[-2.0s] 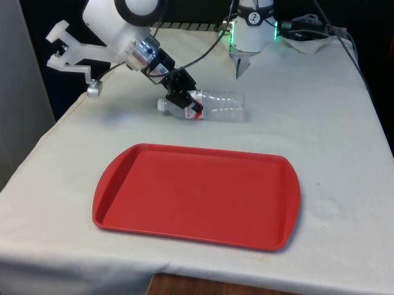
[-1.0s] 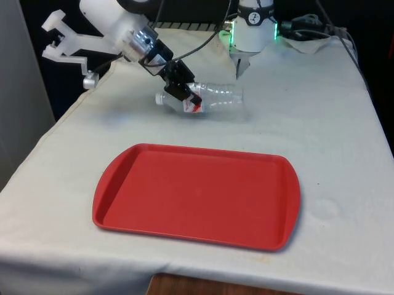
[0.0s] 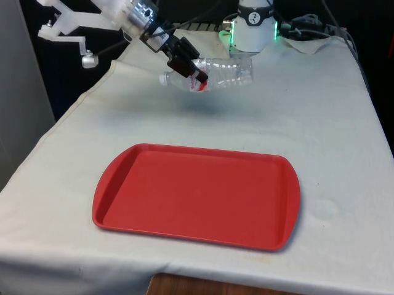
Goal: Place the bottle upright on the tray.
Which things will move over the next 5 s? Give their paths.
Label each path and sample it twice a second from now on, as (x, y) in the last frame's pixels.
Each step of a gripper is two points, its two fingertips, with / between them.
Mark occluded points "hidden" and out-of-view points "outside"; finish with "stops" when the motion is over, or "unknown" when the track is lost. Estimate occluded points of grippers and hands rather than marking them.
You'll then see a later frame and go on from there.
clear plastic bottle: (209, 74) (207, 58) (203, 49) (200, 46) (199, 45) (197, 45) (195, 47) (195, 58) (194, 69) (192, 75) (190, 81)
black two-finger gripper: (205, 79)/(203, 68) (202, 63)/(201, 52) (199, 54)/(198, 44) (196, 50)/(195, 39) (194, 50)/(194, 39) (192, 49)/(191, 38) (189, 53)/(189, 41) (189, 63)/(189, 51) (188, 73)/(190, 61) (186, 79)/(188, 67) (184, 85)/(187, 73)

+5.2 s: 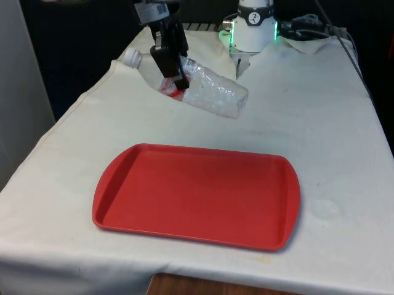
clear plastic bottle: (189, 83) (184, 87) (179, 90) (170, 90) (160, 89) (154, 87) (147, 85) (136, 81) (127, 76) (124, 72) (126, 68)
black two-finger gripper: (183, 87)/(186, 75) (179, 92)/(182, 79) (173, 95)/(178, 82) (164, 95)/(170, 82) (155, 95)/(161, 82) (148, 94)/(155, 81) (141, 91)/(149, 79) (130, 87)/(139, 75) (121, 83)/(131, 71) (117, 79)/(128, 67) (120, 74)/(130, 63)

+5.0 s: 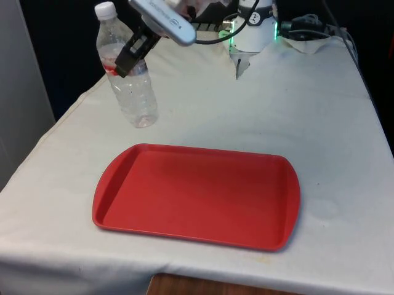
clear plastic bottle: (126, 68) (129, 62) (135, 59) (150, 55) (163, 54) (164, 55) (167, 58) (172, 56) (176, 53) (178, 56) (180, 59)
black two-finger gripper: (120, 74)/(130, 63) (123, 69)/(132, 58) (129, 66)/(138, 55) (144, 62)/(152, 51) (156, 60)/(163, 50) (158, 61)/(164, 51) (160, 63)/(166, 52) (165, 61)/(171, 51) (169, 58)/(175, 48) (171, 60)/(176, 49) (173, 63)/(178, 53)

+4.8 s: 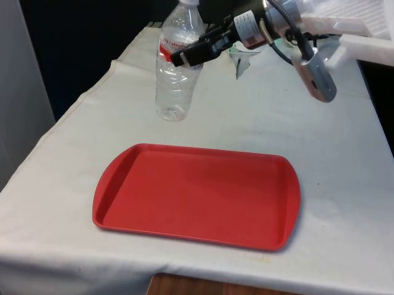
clear plastic bottle: (180, 58) (181, 61) (185, 67) (189, 75) (192, 84) (194, 89) (194, 89) (194, 90) (195, 93) (198, 97) (201, 108)
black two-finger gripper: (173, 62)/(178, 52) (174, 65)/(179, 54) (179, 72)/(183, 61) (182, 81)/(186, 69) (185, 89)/(189, 77) (188, 94)/(191, 82) (187, 94)/(191, 82) (188, 95)/(191, 83) (189, 98)/(192, 86) (191, 102)/(194, 90) (194, 112)/(197, 100)

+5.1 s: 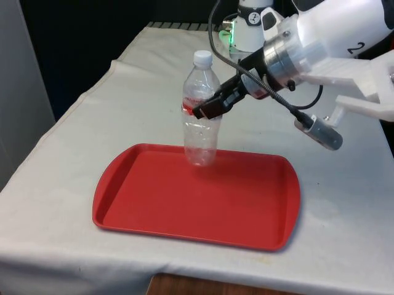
clear plastic bottle: (201, 111) (203, 118) (204, 123) (205, 127) (204, 127) (203, 126) stops
black two-finger gripper: (195, 115)/(198, 102) (197, 122)/(200, 109) (198, 127)/(201, 114) (199, 130)/(201, 117) (198, 130)/(201, 117) (197, 131)/(200, 115) (195, 134)/(201, 110) (195, 133)/(200, 108) (195, 129)/(201, 104) (197, 127)/(203, 103) (200, 125)/(205, 101)

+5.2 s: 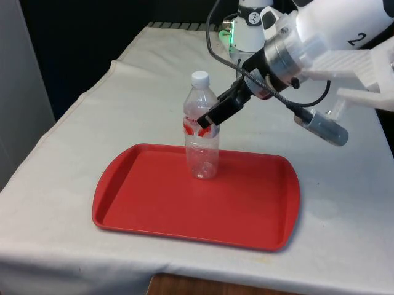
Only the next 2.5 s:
black two-finger gripper: (201, 125)/(206, 100) (201, 109)/(207, 87) (201, 85)/(207, 66) (201, 61)/(207, 44) (199, 42)/(205, 27) (196, 23)/(203, 10)

